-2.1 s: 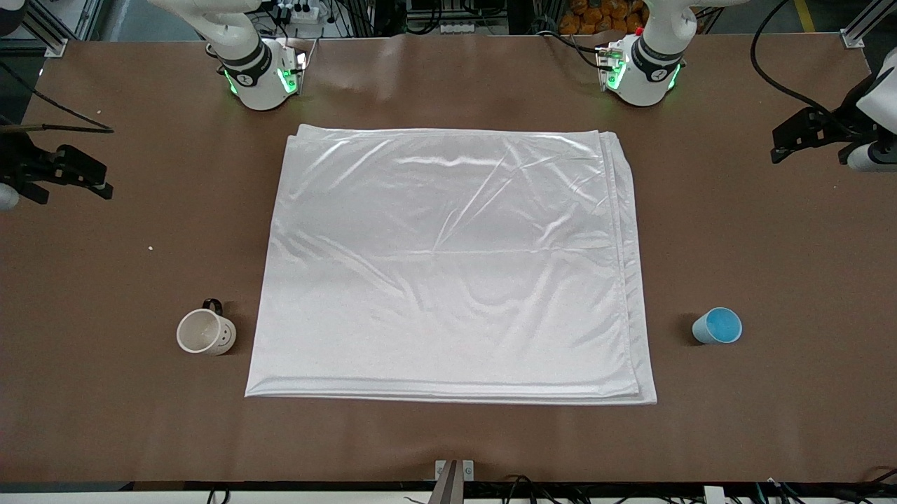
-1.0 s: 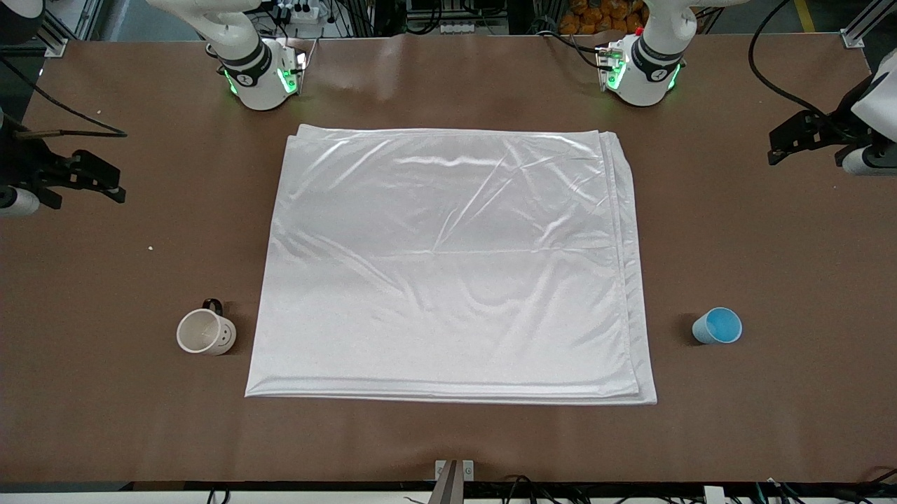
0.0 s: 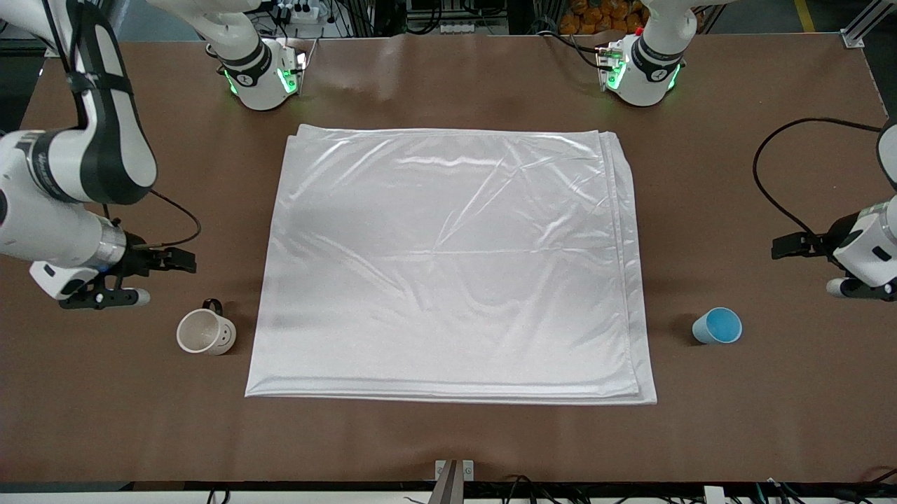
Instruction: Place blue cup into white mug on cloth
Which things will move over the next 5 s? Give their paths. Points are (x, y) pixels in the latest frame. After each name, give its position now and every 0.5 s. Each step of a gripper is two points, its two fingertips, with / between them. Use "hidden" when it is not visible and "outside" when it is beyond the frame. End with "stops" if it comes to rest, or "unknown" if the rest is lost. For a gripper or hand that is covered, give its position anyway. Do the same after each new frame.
white mug: (206, 330) (206, 330) (207, 335) (203, 348) (249, 335) (352, 302) (462, 265) (485, 259) stops
blue cup: (718, 326) (718, 326) (718, 326) (718, 326) (718, 330) (714, 331) (705, 329) (638, 312) (575, 295) (561, 290) (537, 279)
left gripper: (193, 272)/(193, 259) (220, 311)/(224, 295) (220, 319)/(224, 305) (209, 329)/(213, 316) (256, 314)/(260, 301) (360, 283)/(364, 269) (472, 252)/(475, 238) (495, 248)/(498, 234) (499, 249)/(502, 235) (501, 246)/(506, 229) (484, 214)/(487, 197)
right gripper: (774, 259)/(774, 246) (746, 297)/(744, 286) (726, 318)/(726, 305) (719, 331)/(718, 319) (721, 333)/(720, 323) (718, 332)/(717, 323) (709, 329)/(708, 321) (639, 313)/(638, 304) (573, 297)/(572, 288) (559, 293)/(558, 284) (535, 282)/(533, 274)

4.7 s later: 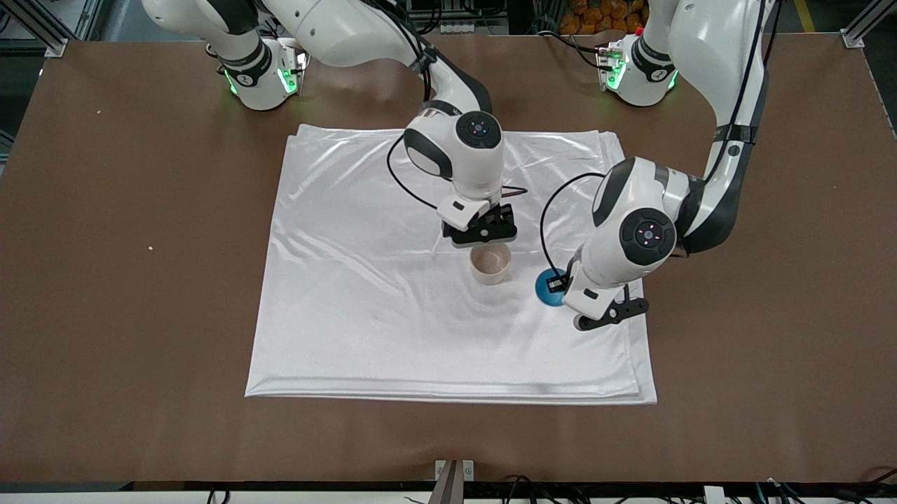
blue cup: (552, 287) (527, 274) (499, 259) (494, 257) stops
left gripper: (503, 244)/(507, 225) (471, 195)/(474, 178) (335, 200)/(342, 182) (215, 224)/(218, 209) (143, 240)/(144, 227) (146, 243)/(147, 230) (152, 238)/(153, 226) (156, 227)/(157, 215) (156, 224)/(158, 213) (154, 223)/(155, 211) (150, 218)/(151, 206)
right gripper: (551, 290)/(549, 281) (524, 277)/(523, 269) (492, 259)/(491, 251) (488, 257)/(486, 249) (483, 257)/(482, 249) (479, 261)/(478, 251) (510, 281)/(508, 268) (598, 317)/(596, 304) (699, 319)/(696, 305) (751, 283)/(749, 269) (791, 219)/(787, 208)

